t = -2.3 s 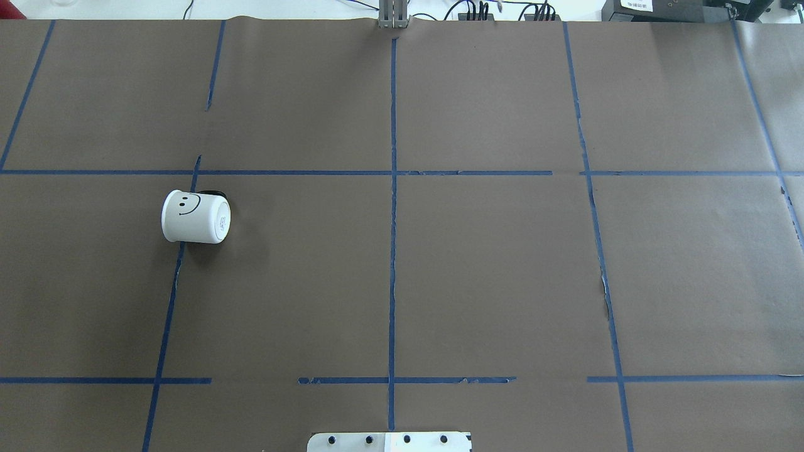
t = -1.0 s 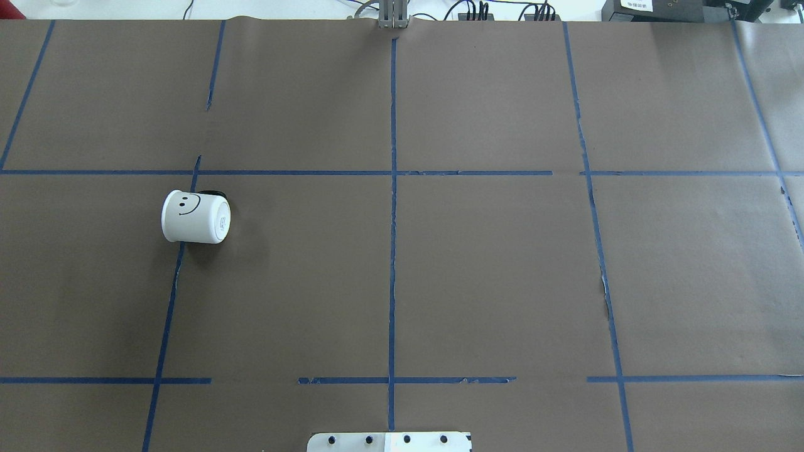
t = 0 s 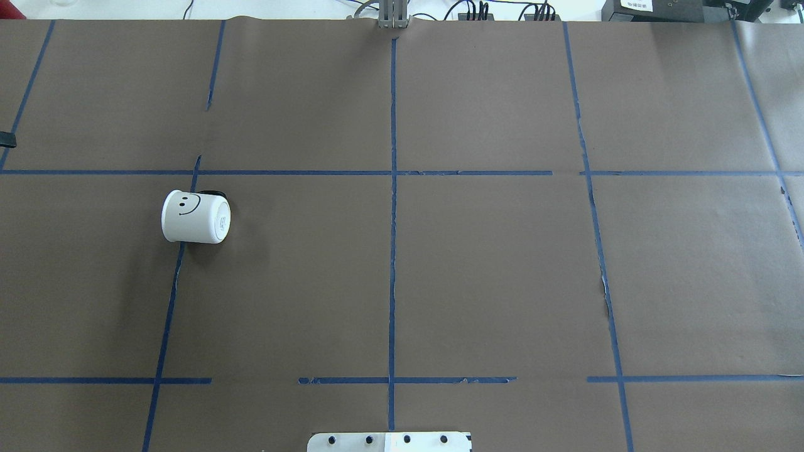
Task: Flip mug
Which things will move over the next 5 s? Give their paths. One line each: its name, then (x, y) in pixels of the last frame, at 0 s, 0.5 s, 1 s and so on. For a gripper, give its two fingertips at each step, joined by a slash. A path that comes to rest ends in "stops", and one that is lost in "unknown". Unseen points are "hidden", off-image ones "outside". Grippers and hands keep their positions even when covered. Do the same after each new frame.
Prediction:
white smiley mug with black handle: (196, 217) (196, 217) (196, 217) (196, 217) (196, 217) (197, 216) (197, 216) (200, 213) (202, 210) (216, 201) (253, 183)
robot's left gripper: outside/(10, 144) (50, 177)/(66, 152) (110, 189)/(112, 164) (152, 219)/(156, 204) (162, 204)/(167, 190) (178, 194)/(184, 181) (181, 201)/(188, 189) (188, 201)/(192, 191) (194, 196)/(194, 195) (201, 190)/(201, 188) (250, 162)/(252, 160)

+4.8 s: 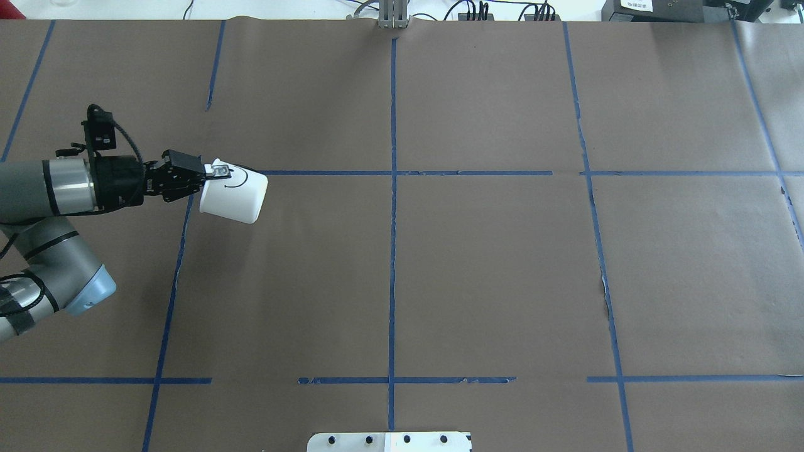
white smiley mug with black handle: (234, 192) (286, 167) (335, 157) (359, 163) (372, 175) (380, 185) (386, 190) (389, 190) (392, 191) stops
robot's left gripper: (229, 173)/(229, 172) (288, 145)/(290, 144) (348, 137)/(351, 136) (375, 149)/(379, 150) (392, 172)/(395, 173) (400, 184)/(403, 184) (403, 184)/(407, 184) (405, 184)/(408, 184) (411, 185)/(414, 185) (406, 187)/(417, 188) (396, 175)/(442, 181)

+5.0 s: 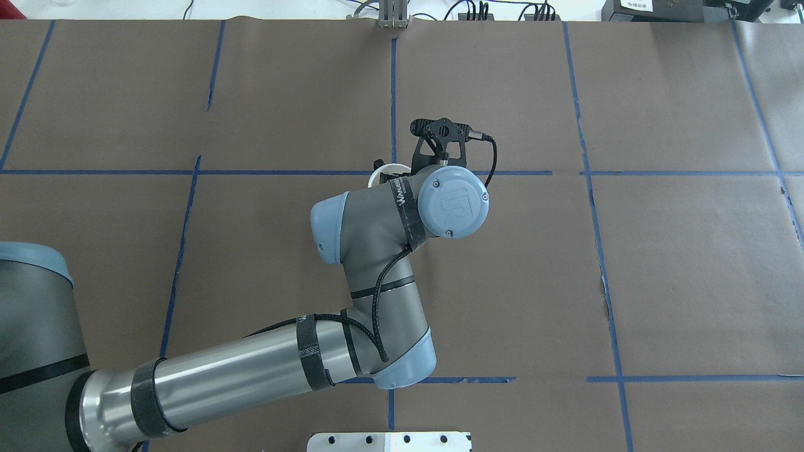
robot's left gripper: (396, 178)/(440, 183) (368, 124)/(420, 136) (225, 66)/(282, 83) outside/(54, 56) outside outside outside outside outside outside outside

